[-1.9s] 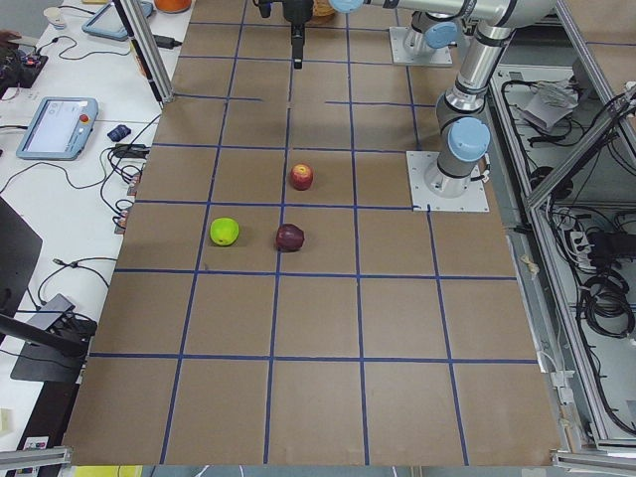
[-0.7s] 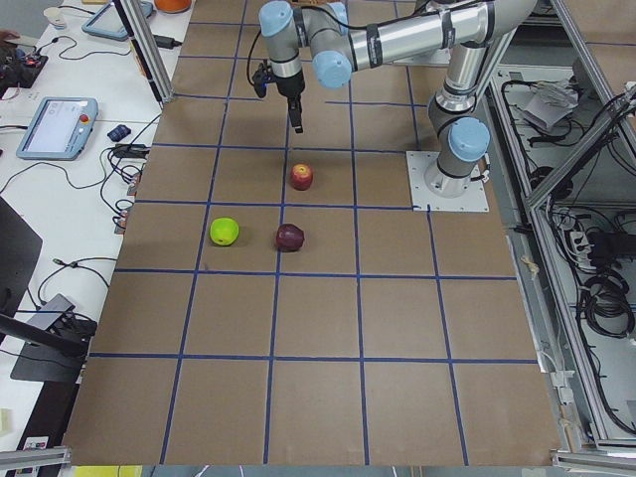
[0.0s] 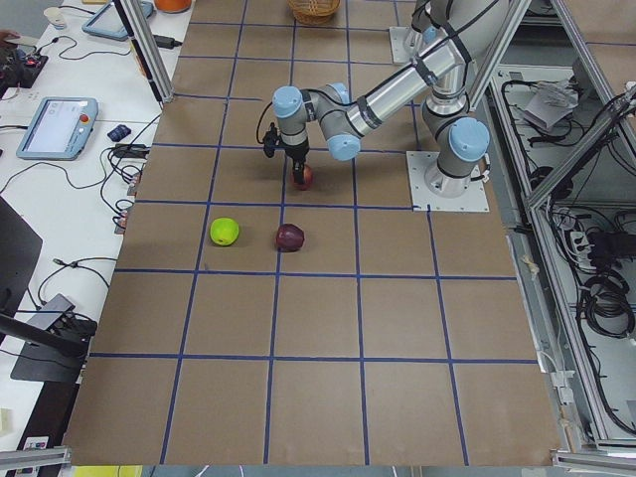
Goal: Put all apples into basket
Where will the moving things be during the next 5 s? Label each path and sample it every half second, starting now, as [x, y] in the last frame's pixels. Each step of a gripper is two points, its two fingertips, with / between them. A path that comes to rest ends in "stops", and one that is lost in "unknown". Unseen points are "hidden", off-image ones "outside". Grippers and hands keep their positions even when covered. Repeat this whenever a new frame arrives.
red-yellow apple: [301, 177] [294, 144] [287, 111] hidden hidden hidden hidden hidden [287, 97] [282, 73] [276, 47]
dark red apple: [289, 237] [289, 237] [289, 237] [289, 237] [289, 237] [289, 237] [290, 239] [292, 241] [294, 243] [287, 224] [279, 205]
robot's left gripper: [301, 183]/[303, 162] [298, 184]/[298, 167] [286, 132]/[284, 116] [290, 98]/[286, 82] [281, 106]/[278, 88] [258, 137]/[259, 116] [266, 222]/[272, 196] [279, 252]/[285, 226] [288, 255]/[293, 228] [289, 254]/[294, 228] [285, 247]/[290, 225]
robot's right gripper: outside outside outside outside outside outside [282, 54]/[285, 40] [288, 89]/[290, 74] [290, 100]/[291, 85] [289, 102]/[290, 90] [277, 75]/[278, 64]

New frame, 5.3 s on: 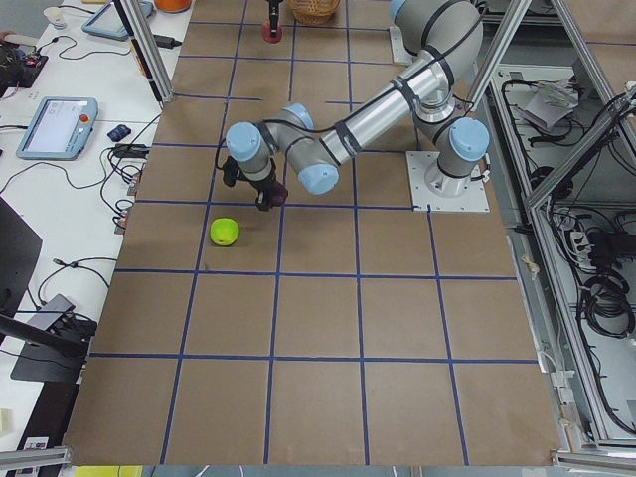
dark red apple: [274, 194] [275, 140] [275, 89] [277, 93] [279, 98] [280, 100] [280, 100] [280, 100] [280, 100] [280, 103] [280, 107]
robot's left gripper: [271, 209]/[274, 187] [274, 125]/[270, 106] [277, 100]/[272, 83] [282, 109]/[278, 90] [272, 104]/[267, 84] [256, 117]/[253, 95] [235, 175]/[238, 151] [193, 215]/[205, 193] [198, 240]/[208, 217] [209, 247]/[217, 223] [221, 248]/[227, 226]
robot's right gripper: [274, 41]/[274, 30] outside outside outside outside outside [285, 14]/[288, 3] [276, 76]/[282, 64] [277, 103]/[282, 92] [276, 110]/[281, 98] [279, 115]/[283, 104]

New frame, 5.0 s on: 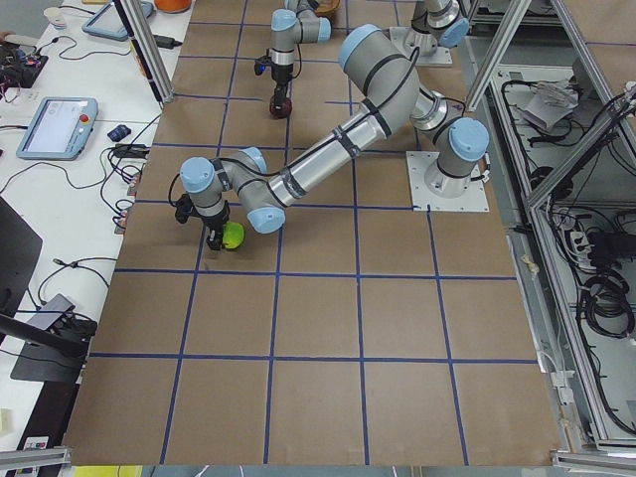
dark red apple: [280, 107] [278, 103] [270, 59] hidden hidden hidden hidden hidden hidden hidden hidden
green apple: [231, 235] [231, 200] [248, 168] [261, 144] [267, 137] [271, 136] [272, 125] [273, 104] [273, 106] [272, 114] [268, 117]
robot's left gripper: [221, 248]/[227, 226] [222, 215]/[227, 196] [245, 178]/[244, 159] [259, 157]/[257, 139] [264, 149]/[261, 133] [267, 150]/[263, 134] [265, 142]/[261, 126] [270, 116]/[266, 101] [274, 106]/[268, 88] [248, 103]/[246, 81] [254, 100]/[257, 77]
robot's right gripper: [279, 115]/[283, 104] [276, 112]/[280, 102] [267, 71]/[271, 61] [271, 6]/outside outside outside outside outside outside [289, 20]/[288, 7] [271, 58]/[275, 46]

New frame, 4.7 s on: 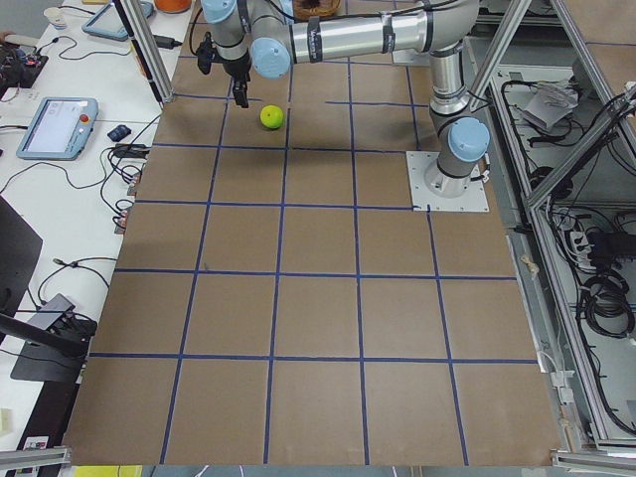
green apple: [271, 117] [265, 118] [258, 118] [255, 119] [262, 123] [266, 122] [266, 112] [266, 102] hidden hidden hidden
robot's left gripper: [246, 106]/[247, 82] [262, 84]/[265, 62] [269, 70]/[271, 50] [266, 71]/[268, 51] [267, 71]/[268, 51] [278, 75]/[279, 55] stops
robot's right gripper: [281, 37]/[283, 24] [267, 72]/[273, 61] [261, 93]/[269, 83] [258, 110]/[266, 99] [254, 120]/[262, 108] [256, 128]/[263, 116] [261, 132]/[267, 120] [261, 120]/[265, 110] [262, 59]/[265, 49] [273, 21]/[273, 12] outside

